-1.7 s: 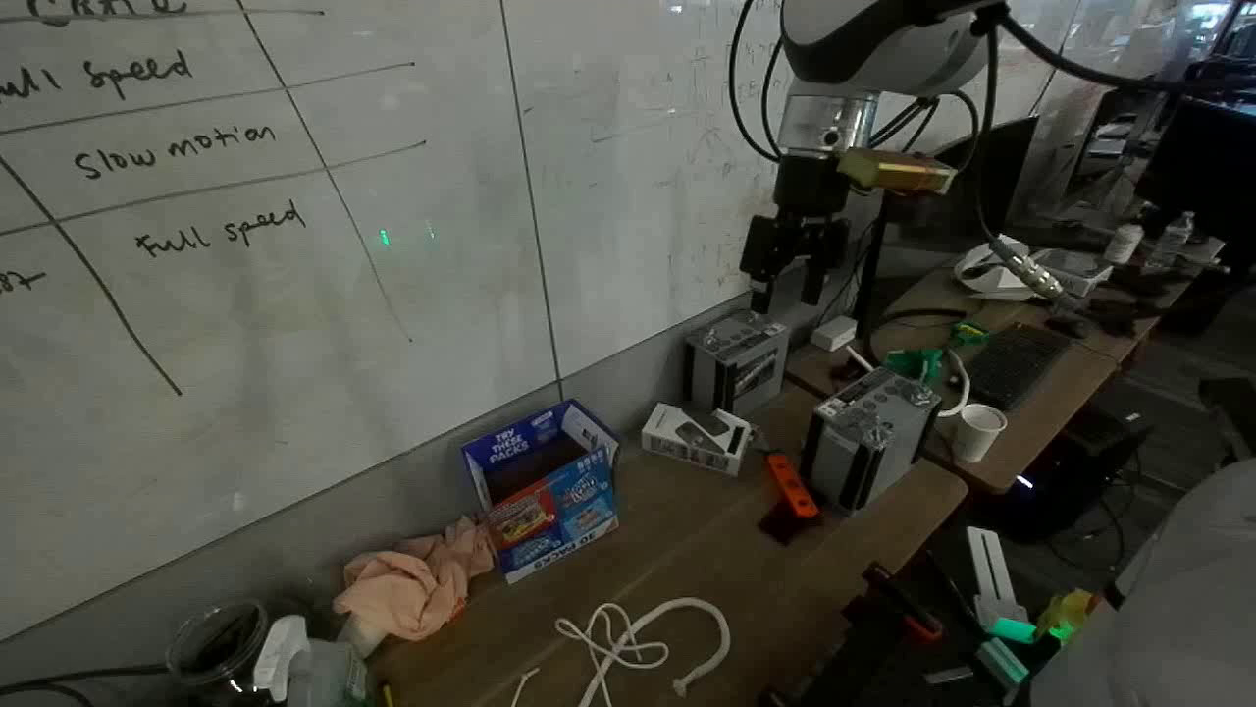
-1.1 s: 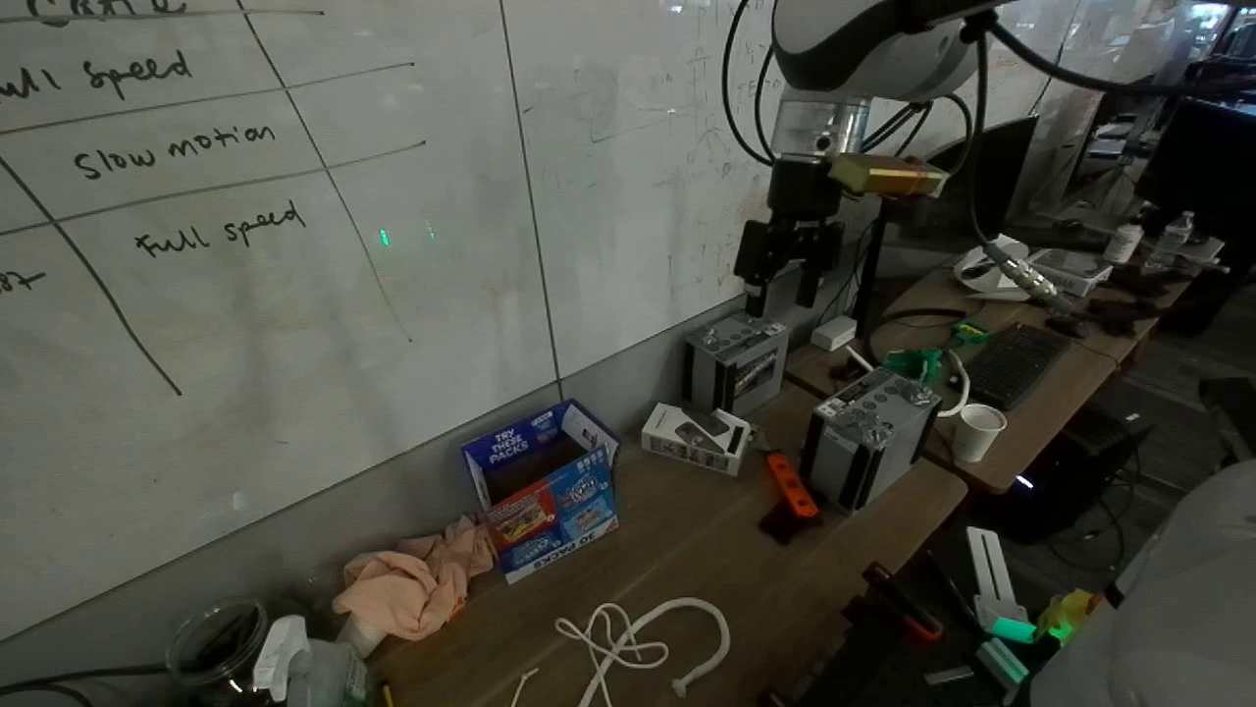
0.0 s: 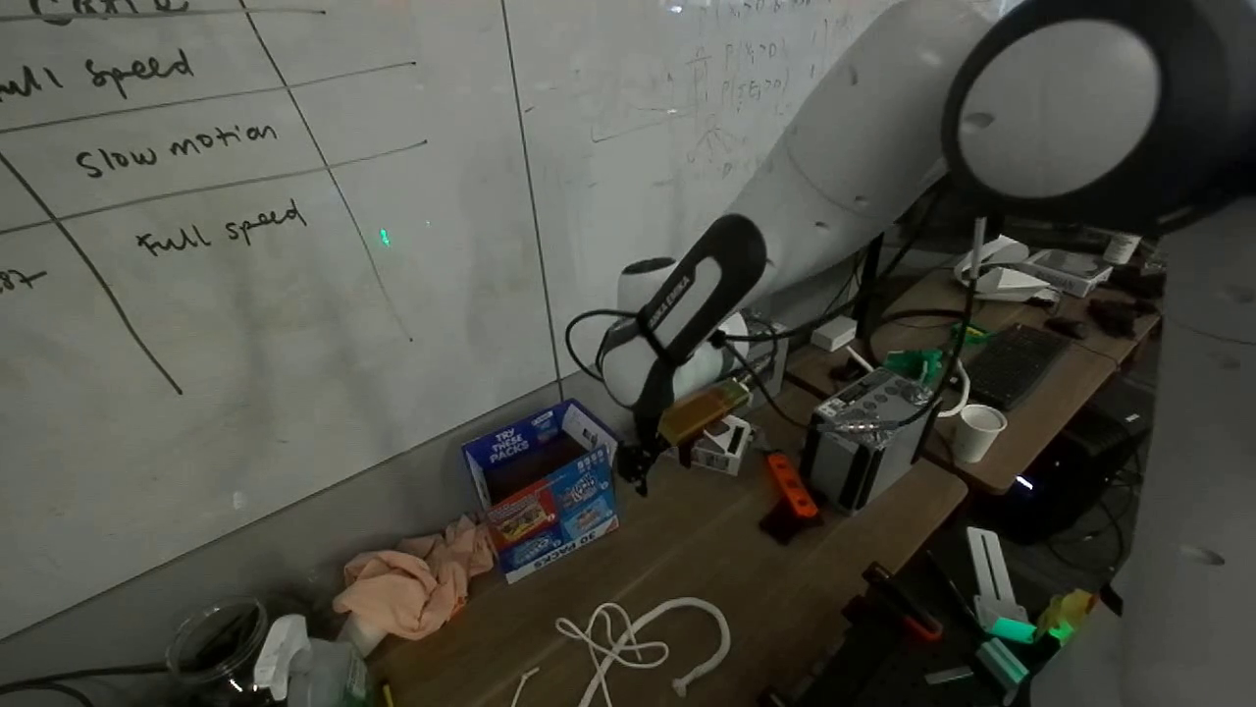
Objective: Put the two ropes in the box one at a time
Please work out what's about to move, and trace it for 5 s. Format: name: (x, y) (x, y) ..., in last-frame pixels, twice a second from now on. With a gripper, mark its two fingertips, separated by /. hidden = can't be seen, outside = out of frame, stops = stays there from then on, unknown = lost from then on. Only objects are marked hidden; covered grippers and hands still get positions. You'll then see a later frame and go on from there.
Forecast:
gripper: (684, 464)/(645, 491) (661, 495)/(626, 528) (633, 522)/(596, 556) (623, 555)/(584, 589) (632, 584)/(594, 620) (639, 593)/(603, 630) (636, 601)/(600, 638) (635, 602)/(600, 639) (634, 603)/(599, 640) (630, 606)/(601, 636) (622, 616)/(614, 625)

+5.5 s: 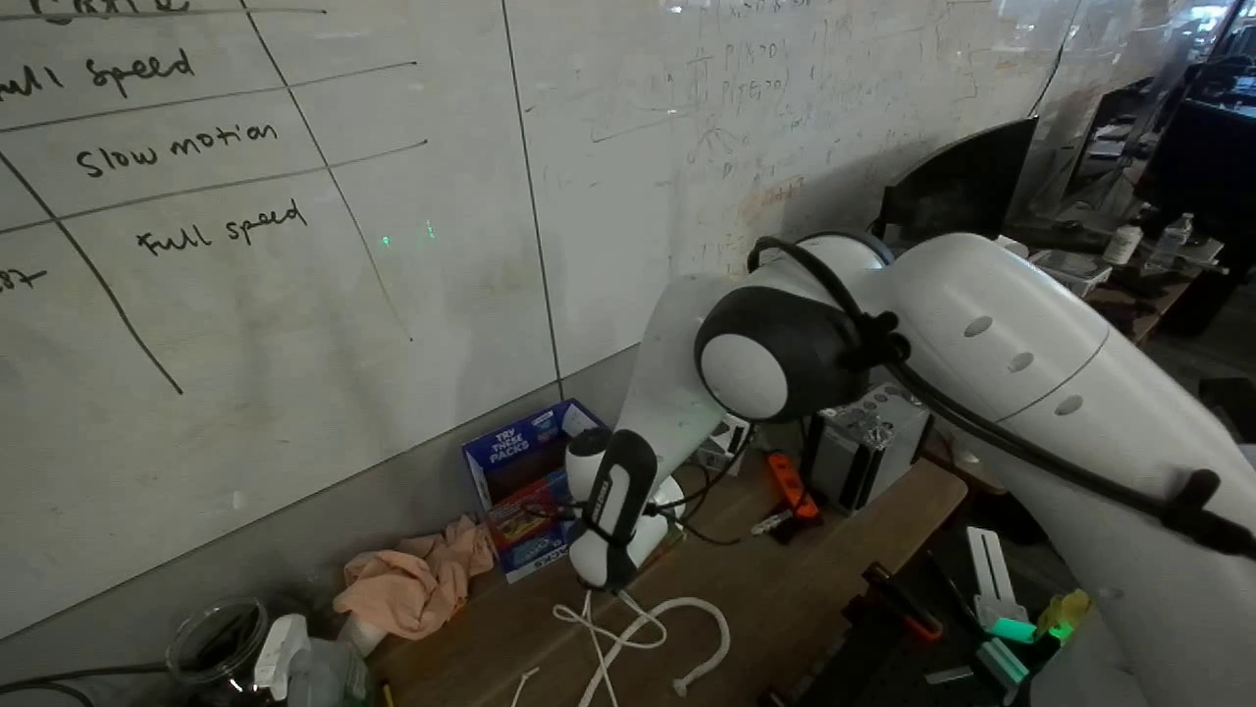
thin white rope: (599, 636) (577, 565) (555, 493) (533, 407) (513, 275) (496, 182) (494, 228) (506, 277) (508, 333) (530, 392) (551, 411)
gripper: (617, 588)/(615, 590) (599, 499)/(597, 501) (569, 419)/(566, 421) (536, 298)/(532, 298) (502, 113)/(498, 112) (491, 47)/(486, 45) (498, 112)/(493, 111) (500, 174)/(496, 173) (506, 246)/(502, 246) (534, 329)/(531, 330) (553, 357)/(551, 358)

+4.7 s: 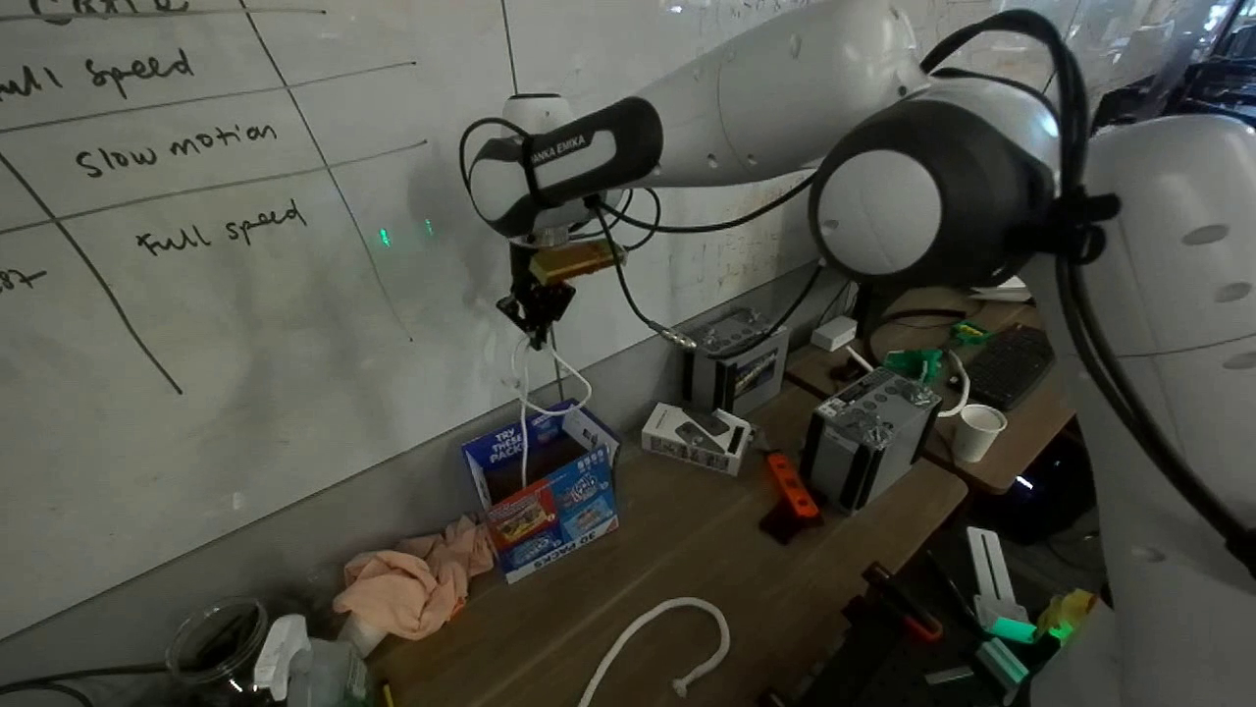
gripper: (542, 344)/(539, 345) (554, 359)/(553, 360) (539, 363)/(538, 365) (534, 373)/(533, 375) (538, 369)/(531, 385) (564, 355)/(537, 379) (569, 382)/(533, 406) (578, 397)/(535, 418) (599, 415)/(548, 426) (629, 476)/(574, 471) (673, 548)/(620, 527)

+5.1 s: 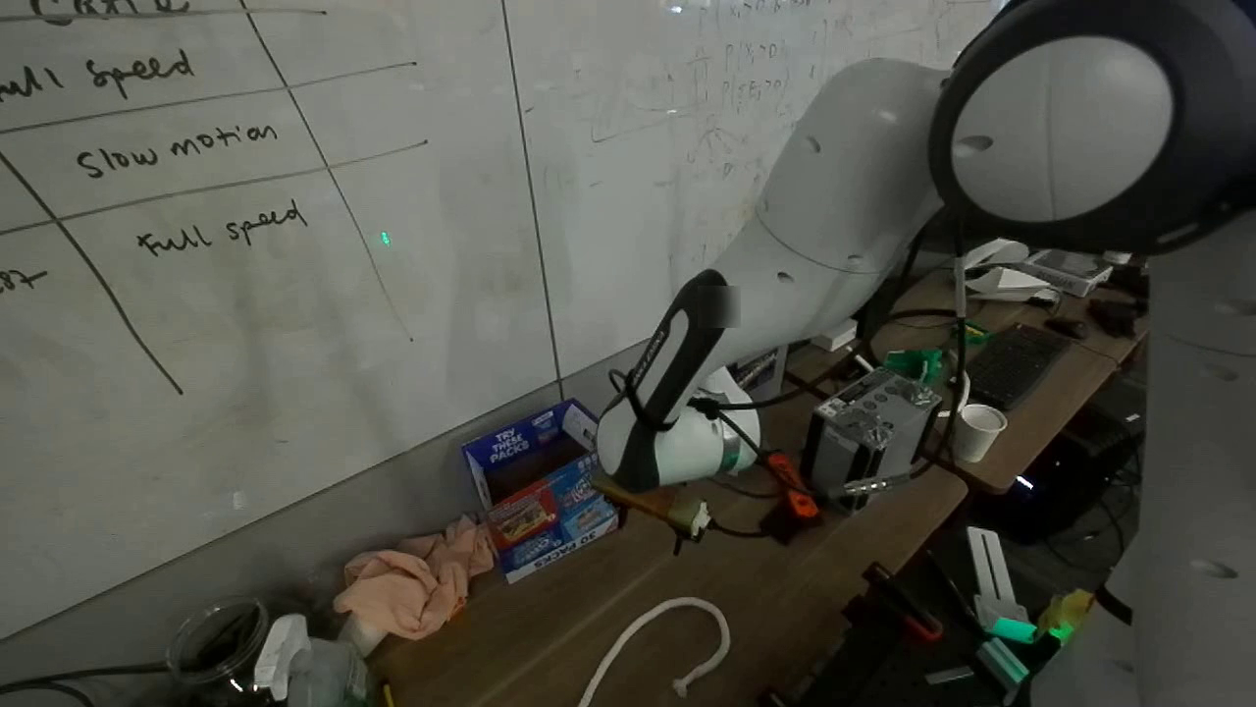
thick white rope: (659, 646) (659, 646) (659, 646) (659, 646) (659, 646) (659, 646) (659, 646) (659, 646) (659, 646) (658, 640) (655, 621)
gripper: (675, 548)/(624, 526) (665, 517)/(623, 491) (666, 562)/(624, 536) (670, 592)/(630, 565) (669, 609)/(631, 581) (670, 622)/(633, 592) (675, 613)/(639, 583) (679, 616)/(641, 587) (675, 611)/(638, 583) (673, 609)/(639, 584) (665, 597)/(652, 588)

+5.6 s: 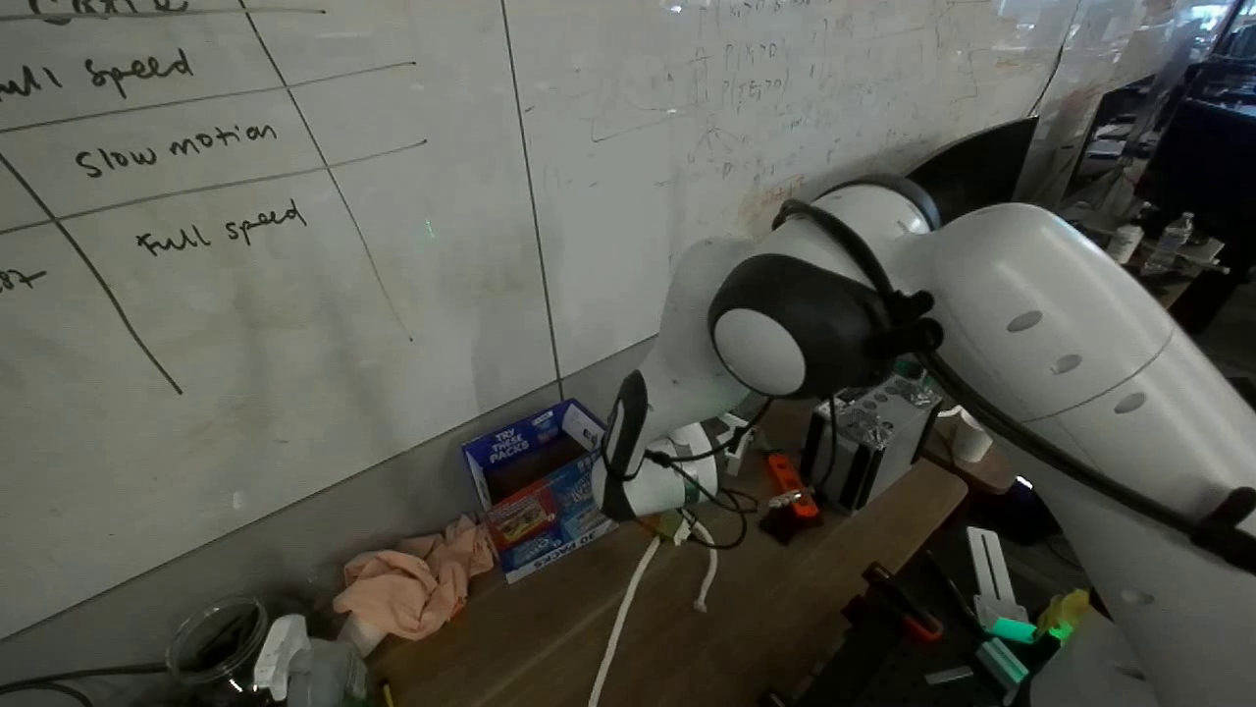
thick white rope: (652, 599) (645, 544) (630, 450) (592, 388) (553, 326) (526, 297) (519, 334) (513, 374) (522, 388) (526, 393) hidden
gripper: (664, 538)/(659, 536) (652, 462)/(646, 460) (619, 393)/(612, 392) (552, 289)/(544, 286) (506, 169)/(499, 163) (528, 206)/(522, 201) (521, 249)/(514, 243) (511, 295)/(505, 291) (520, 318)/(513, 314) (533, 334)/(513, 325) (597, 351)/(542, 346)

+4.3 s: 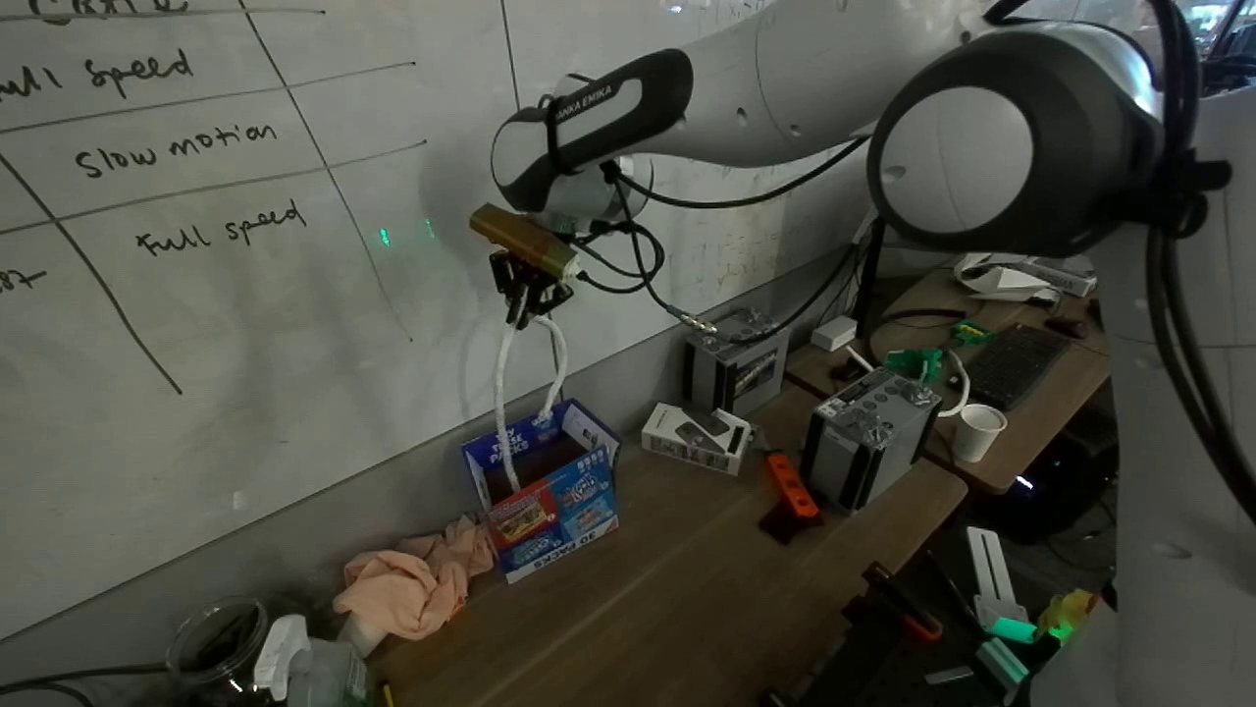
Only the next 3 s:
gripper: (524, 326)/(514, 321) (569, 350)/(526, 340) (656, 334)/(598, 345) (733, 341)/(676, 365) (743, 391)/(687, 412) stops

